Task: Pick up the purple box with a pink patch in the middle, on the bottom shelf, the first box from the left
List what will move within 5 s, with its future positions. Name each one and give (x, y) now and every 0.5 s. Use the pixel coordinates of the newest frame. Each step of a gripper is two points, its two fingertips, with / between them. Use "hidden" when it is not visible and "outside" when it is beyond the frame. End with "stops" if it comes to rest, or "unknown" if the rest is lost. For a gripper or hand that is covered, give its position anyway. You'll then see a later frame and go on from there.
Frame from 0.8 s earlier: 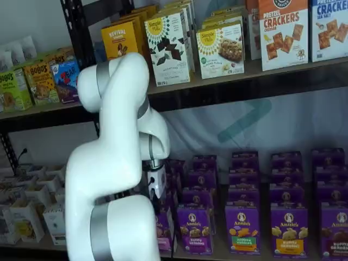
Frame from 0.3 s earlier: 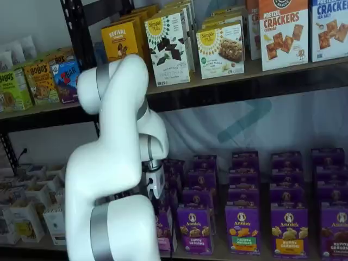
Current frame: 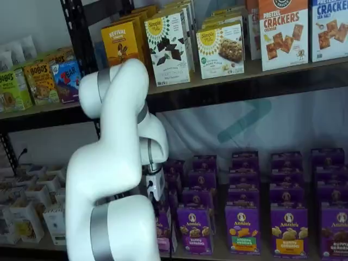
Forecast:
gripper: (156, 214)/(162, 198) (158, 217)/(164, 201) (158, 221)/(164, 205) (159, 224)/(164, 208) (159, 226)/(165, 211) (160, 226)/(164, 214) (160, 226)/(163, 216) (160, 225)/(163, 216) (161, 224)/(163, 218) (160, 225)/(162, 219) (159, 226)/(161, 221)

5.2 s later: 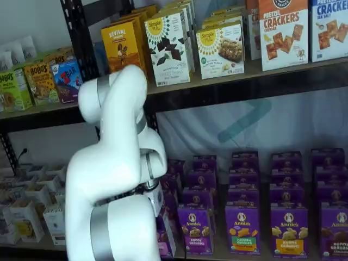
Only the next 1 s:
purple box with pink patch: (155, 233) (154, 229) (156, 226)
gripper: (158, 226)/(160, 220) (157, 221)/(159, 215) (157, 215)/(160, 209)

